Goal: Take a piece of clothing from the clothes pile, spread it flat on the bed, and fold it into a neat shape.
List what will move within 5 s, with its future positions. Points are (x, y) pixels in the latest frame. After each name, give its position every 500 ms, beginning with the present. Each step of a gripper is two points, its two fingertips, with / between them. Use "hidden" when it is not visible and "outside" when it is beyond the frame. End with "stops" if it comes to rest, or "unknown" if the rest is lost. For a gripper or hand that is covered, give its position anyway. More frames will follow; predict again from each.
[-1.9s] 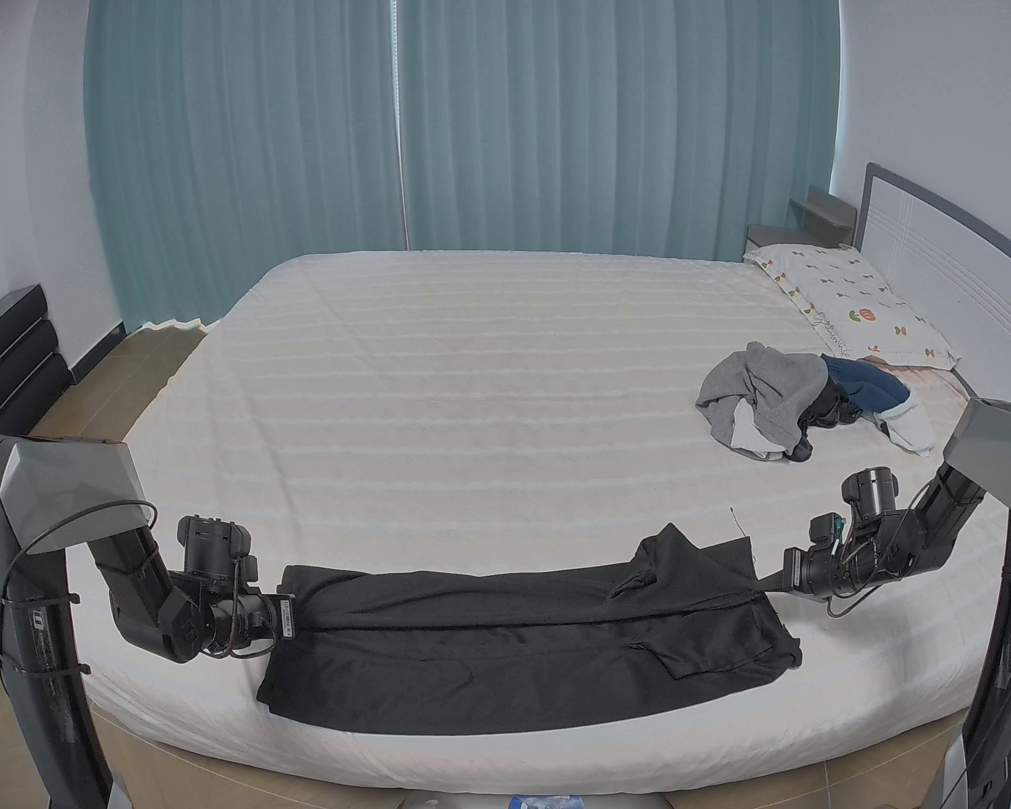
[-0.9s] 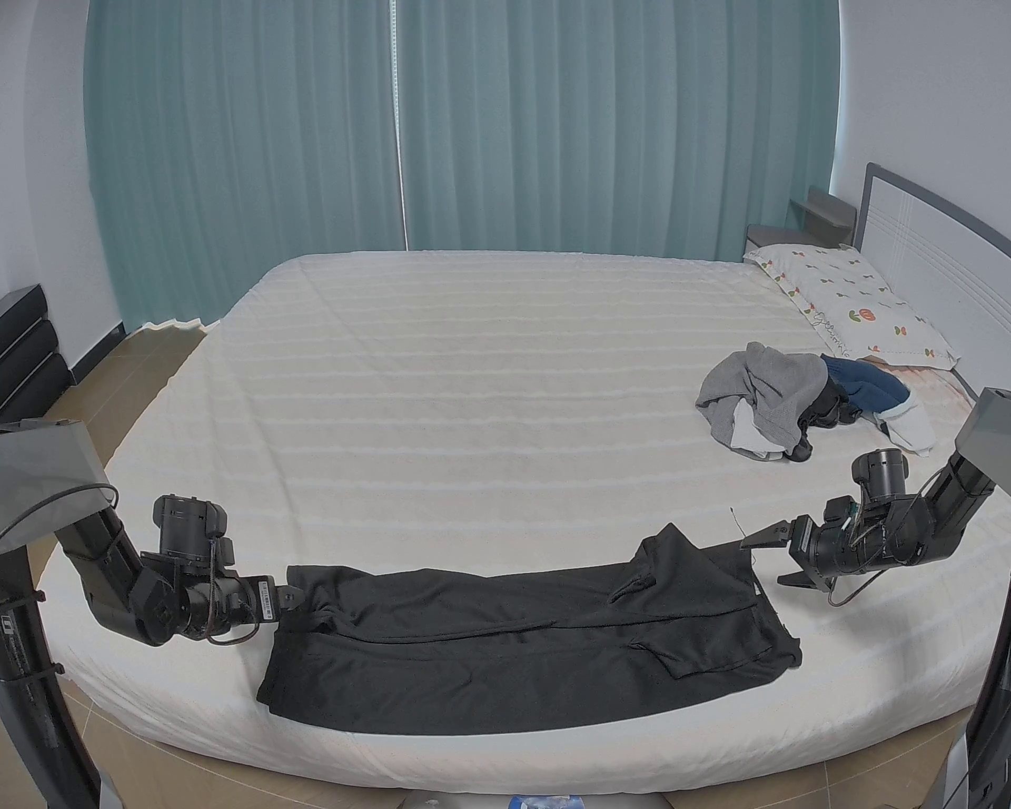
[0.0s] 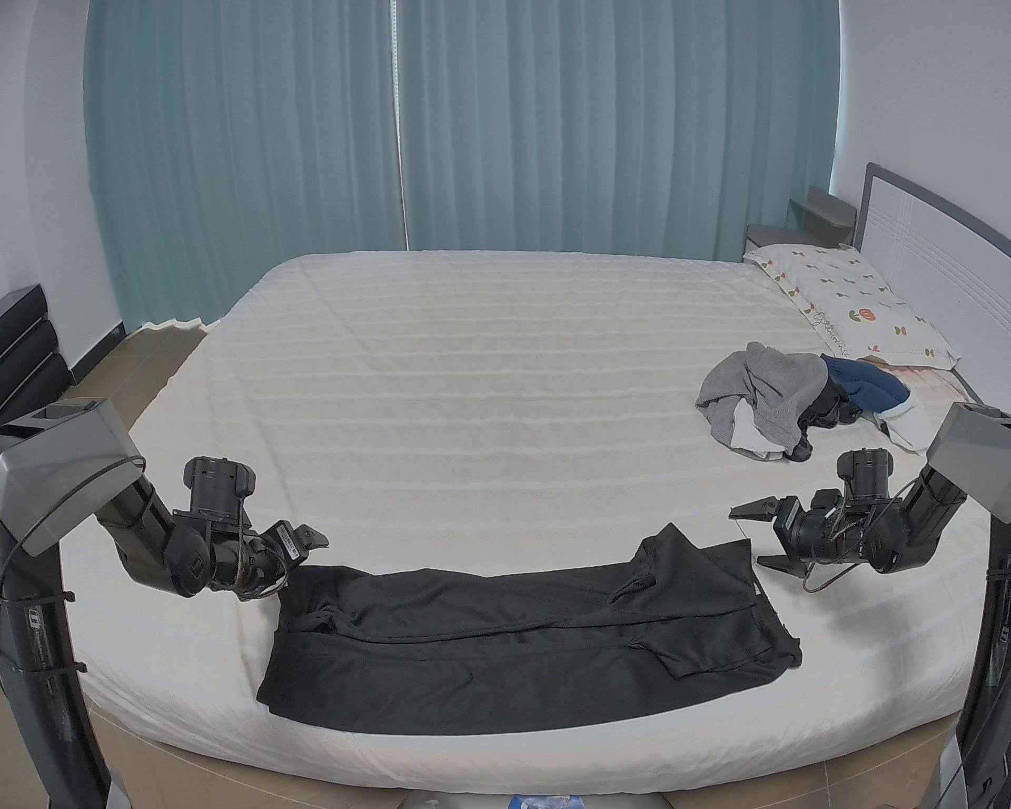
robot's left gripper: (274, 580)/(325, 544) (287, 568)/(291, 566) (274, 563)/(277, 561) (253, 574)/(295, 547) (247, 576)/(298, 542) (245, 578)/(296, 544) (246, 568)/(295, 531) (262, 579)/(298, 525) (261, 592)/(294, 538) stops
robot's right gripper: (733, 509)/(759, 553) (727, 517)/(755, 560) (728, 518)/(756, 561) (728, 509)/(756, 553) (729, 514)/(748, 542) (745, 528)/(746, 531) (734, 493)/(761, 535) (691, 518)/(726, 548) (687, 543)/(721, 565) (726, 572)/(728, 573) (737, 576)/(739, 577)

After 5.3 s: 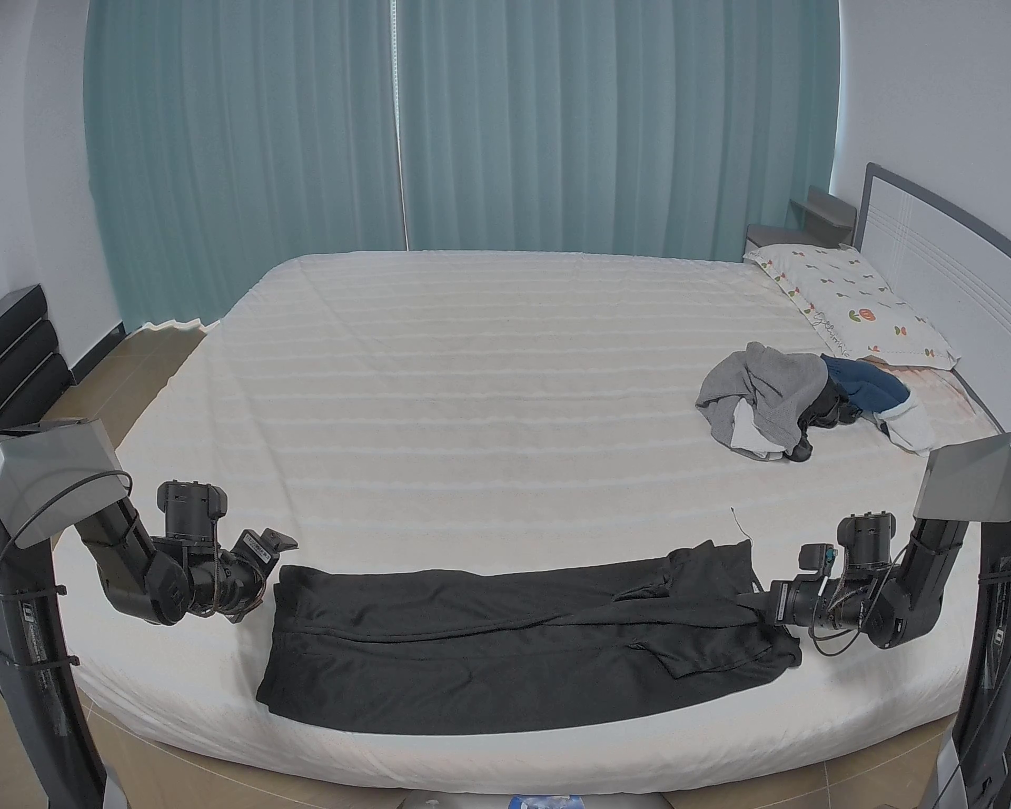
robot's left gripper: (260, 599)/(293, 546) (261, 599)/(295, 546) (262, 592)/(295, 539) (262, 598)/(295, 546) (262, 599)/(295, 547) (262, 599)/(295, 547) (262, 600)/(295, 548) (263, 600)/(296, 548) (263, 600)/(296, 548) (263, 603)/(296, 551) (273, 613)/(311, 565)
robot's right gripper: (741, 591)/(743, 591) (717, 547)/(756, 558) (645, 548)/(693, 571) (606, 556)/(659, 578) (589, 513)/(636, 549) (646, 496)/(691, 534) (682, 540)/(729, 564) (713, 575)/(717, 577) (726, 582)/(728, 583) (717, 553)/(760, 585) (721, 537)/(753, 581)

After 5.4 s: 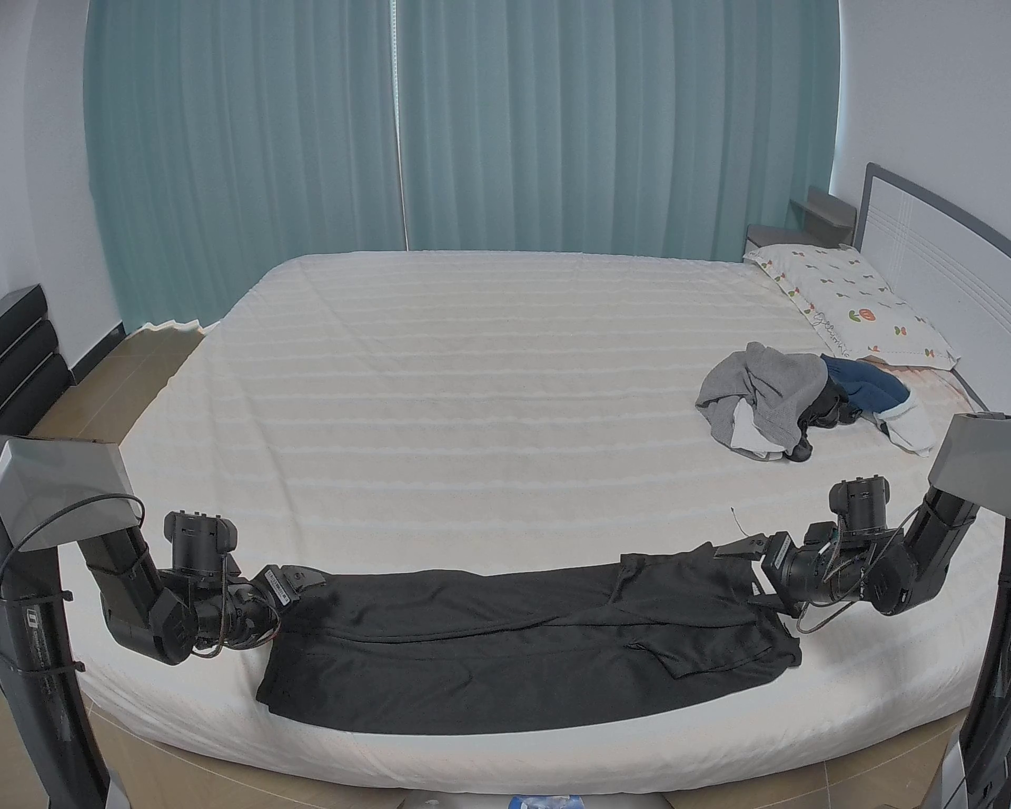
robot's left gripper: (275, 621)/(320, 581) (278, 599)/(284, 594) (269, 587)/(271, 585) (266, 610)/(302, 582) (283, 613)/(317, 587) (285, 605)/(287, 603) (285, 589)/(287, 587) (286, 582)/(289, 580) (287, 582)/(289, 579) (286, 581)/(288, 578) (280, 568)/(282, 565)
robot's right gripper: (720, 547)/(751, 592) (719, 550)/(750, 595) (720, 551)/(751, 595) (719, 554)/(751, 598) (717, 556)/(749, 600) (720, 552)/(752, 596) (716, 564)/(755, 610) (705, 565)/(746, 612) (694, 570)/(737, 616) (718, 592)/(723, 597) (723, 545)/(725, 548)

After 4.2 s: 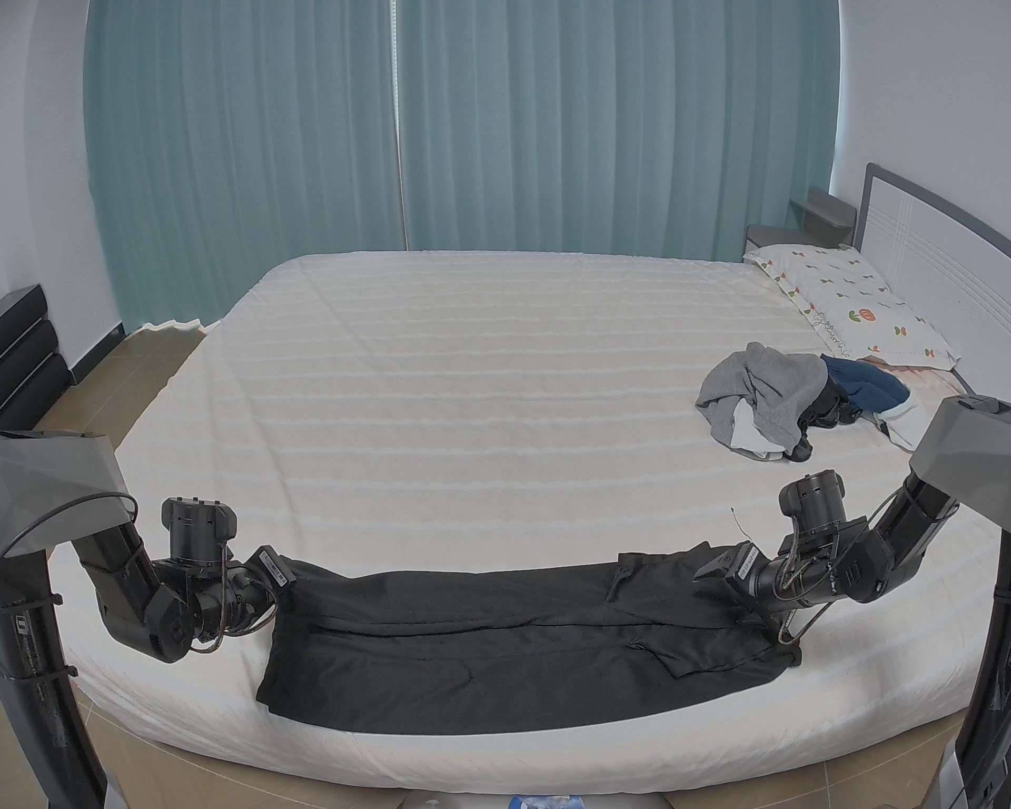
robot's left gripper: (287, 582)/(289, 579) (285, 580)/(287, 577) (272, 529)/(274, 526) (273, 572)/(276, 570) (281, 613)/(288, 610) (249, 612)/(306, 585) (269, 570)/(311, 525) (289, 570)/(292, 567) (278, 581)/(281, 578) (266, 601)/(296, 566) (251, 601)/(291, 556)
robot's right gripper: (699, 570)/(739, 612) (718, 589)/(720, 591) (731, 488)/(732, 490) (737, 560)/(740, 562) (734, 596)/(737, 598) (725, 553)/(771, 586) (725, 522)/(759, 567) (725, 531)/(757, 576) (726, 523)/(758, 568) (729, 525)/(750, 555) (752, 533)/(753, 535)

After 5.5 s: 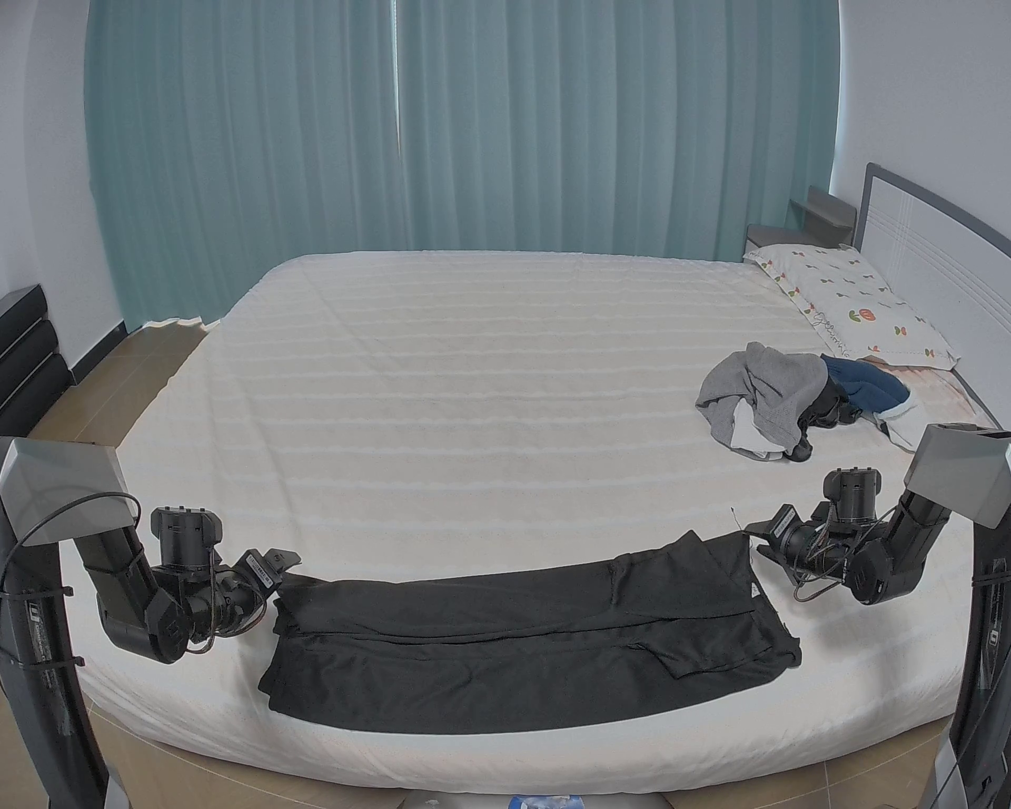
black trousers: (531, 643) (531, 643) (531, 643) (531, 643) (531, 643) (533, 641) (535, 638) (540, 628) (545, 617) (547, 611) (545, 609)
robot's left gripper: (256, 603)/(296, 560) (266, 610)/(315, 582) (278, 629)/(332, 612) (286, 628)/(341, 614) (291, 631)/(344, 618) (311, 629)/(316, 628) (311, 627)/(316, 625) (311, 622)/(316, 620) (311, 612)/(316, 610) (315, 597)/(320, 594) (326, 583)/(331, 580)
robot's right gripper: (751, 523)/(762, 540) (743, 517)/(771, 563) stops

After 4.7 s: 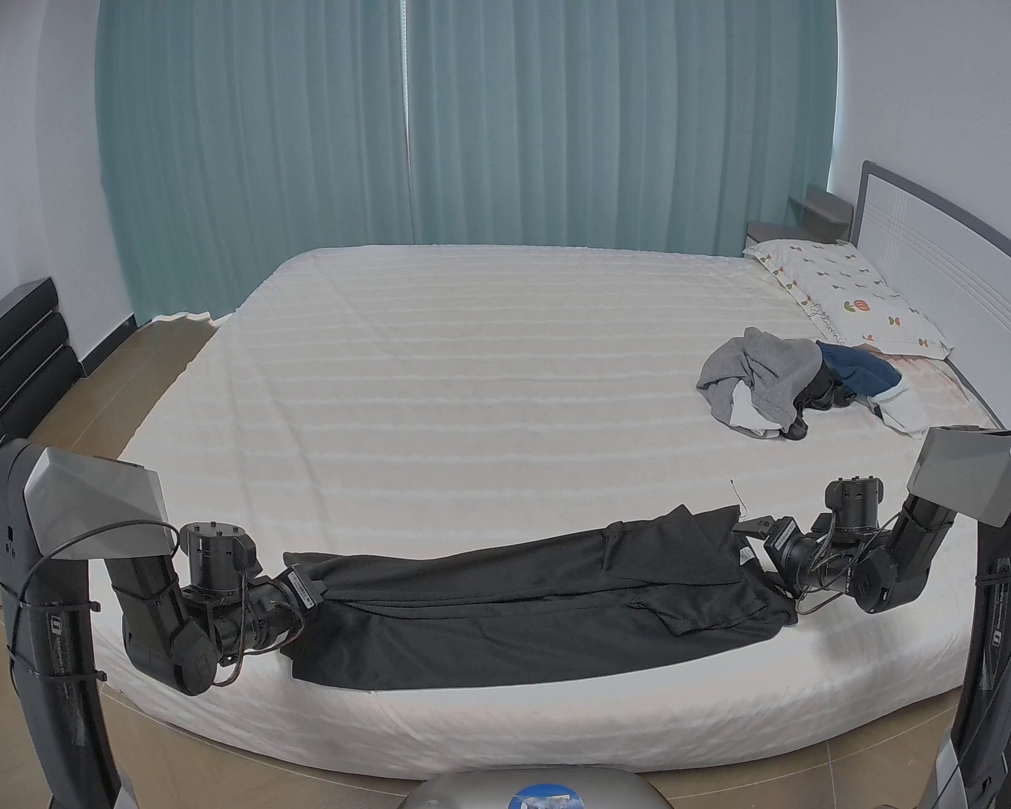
black trousers: (547, 610) (545, 608) (533, 607) (503, 604) (463, 605) (452, 611) (452, 612) (452, 612) (453, 609) (453, 597) (461, 587)
robot's left gripper: (318, 590)/(323, 587) (331, 579)/(335, 576) (352, 575)/(357, 572) (422, 535)/(429, 532) (503, 532)/(510, 529) (484, 562)/(555, 524) (422, 583)/(486, 529) (380, 586)/(420, 517) (357, 597)/(390, 526) (355, 611)/(389, 542) (351, 613)/(385, 545)

